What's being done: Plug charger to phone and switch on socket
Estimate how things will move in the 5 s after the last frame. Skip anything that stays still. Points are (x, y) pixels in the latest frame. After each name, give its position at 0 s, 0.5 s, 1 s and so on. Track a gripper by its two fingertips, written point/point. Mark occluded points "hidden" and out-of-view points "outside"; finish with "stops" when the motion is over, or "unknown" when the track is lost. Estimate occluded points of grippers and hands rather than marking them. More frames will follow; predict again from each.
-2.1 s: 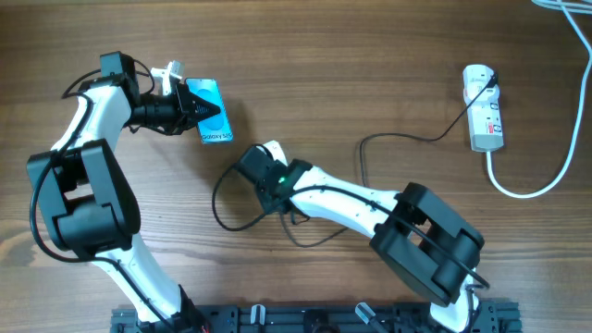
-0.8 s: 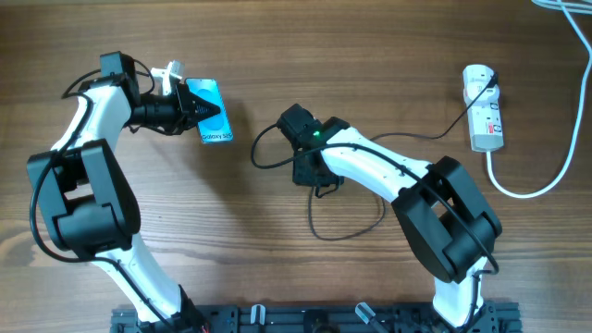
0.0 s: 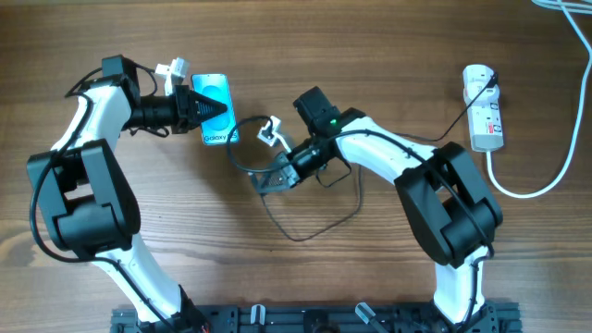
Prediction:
black charger cable: (361, 174) (358, 176) (350, 168) (347, 165) stops
robot's right gripper: (257, 191)/(257, 190) (261, 199)/(261, 199) (238, 175)/(238, 175) (235, 165)/(235, 165) (236, 168)/(236, 168) (235, 168)/(236, 168) (235, 167)/(235, 167) (234, 166)/(235, 166) stops

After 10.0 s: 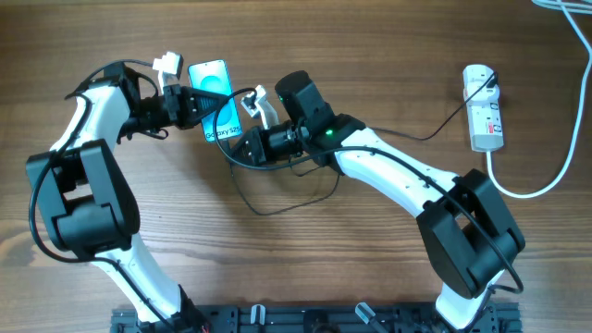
robot's right gripper: (228, 156)/(228, 156) (227, 152)/(227, 152) (240, 128)/(264, 132) (271, 96)/(306, 103) (273, 94)/(308, 101) (273, 94)/(308, 101) (273, 94)/(308, 101) (274, 106)/(309, 114) (251, 151)/(261, 151) (224, 168)/(233, 165) (226, 160)/(227, 160)

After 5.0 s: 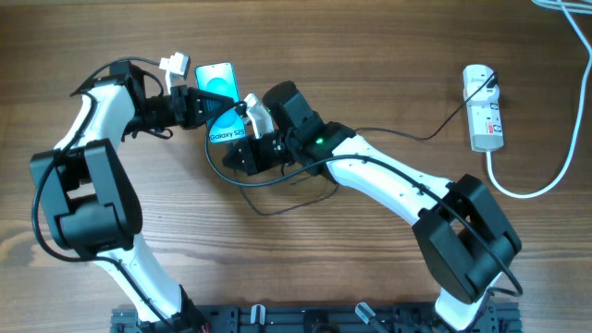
blue-screen Galaxy phone: (221, 103) (216, 99) (215, 97) (220, 101) (242, 106) (249, 105) (250, 105) (246, 110) (253, 120) (268, 131) (274, 133)
black charger cable: (342, 161) (341, 160) (341, 159) (346, 159) (353, 159) (356, 159) (356, 159) (357, 161) (361, 165) (365, 168) (366, 168)
robot's left gripper: (232, 101)/(232, 101) (228, 98)/(228, 98) (227, 96)/(227, 95) (228, 97)/(228, 97) (248, 105)/(248, 105) (260, 104)/(260, 104) (260, 103)/(260, 103) (261, 105)/(260, 104) (242, 104)/(241, 98) (233, 102)/(238, 100) (233, 101)/(238, 100)
robot's right gripper: (226, 160)/(227, 160) (222, 156)/(223, 155) (221, 153)/(221, 153) (217, 136)/(239, 134) (245, 124)/(258, 122) (257, 126)/(258, 125) (257, 125)/(258, 125) (256, 127)/(257, 126) (263, 137)/(264, 137) (275, 146)/(275, 146) (279, 147)/(279, 147)

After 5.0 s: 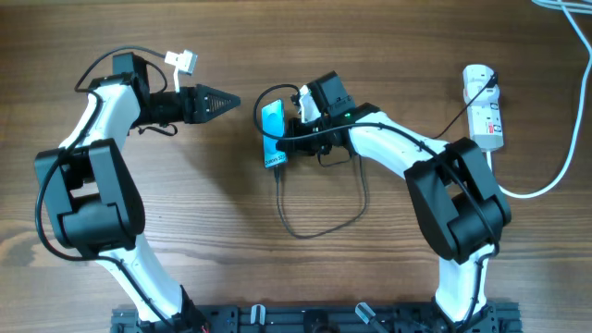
blue-screen Galaxy phone: (274, 133) (278, 133) (283, 132) (288, 133) stops
robot's right gripper: (279, 147)/(279, 147) (281, 146)/(284, 146) (288, 144)/(294, 145) (293, 144)/(302, 145) (295, 143)/(307, 144) (288, 139)/(317, 140) (293, 127)/(333, 124) (364, 102)/(420, 102) (478, 106)/(536, 128) (537, 118)/(582, 151) (499, 145)/(536, 175)

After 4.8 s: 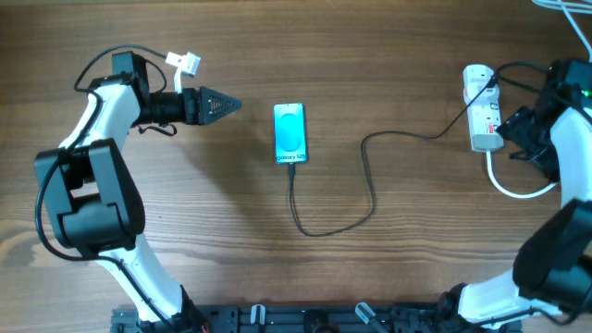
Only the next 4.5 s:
robot's left gripper: (230, 104)/(239, 104) (229, 105)/(239, 105) (217, 115)/(237, 116) (189, 128)/(220, 132) stops
robot's right gripper: (512, 139)/(550, 171) (497, 146)/(534, 175) (505, 115)/(535, 149) (505, 102)/(532, 137) (501, 114)/(524, 149) (503, 109)/(522, 146) (499, 110)/(518, 147) (503, 108)/(523, 144) stops

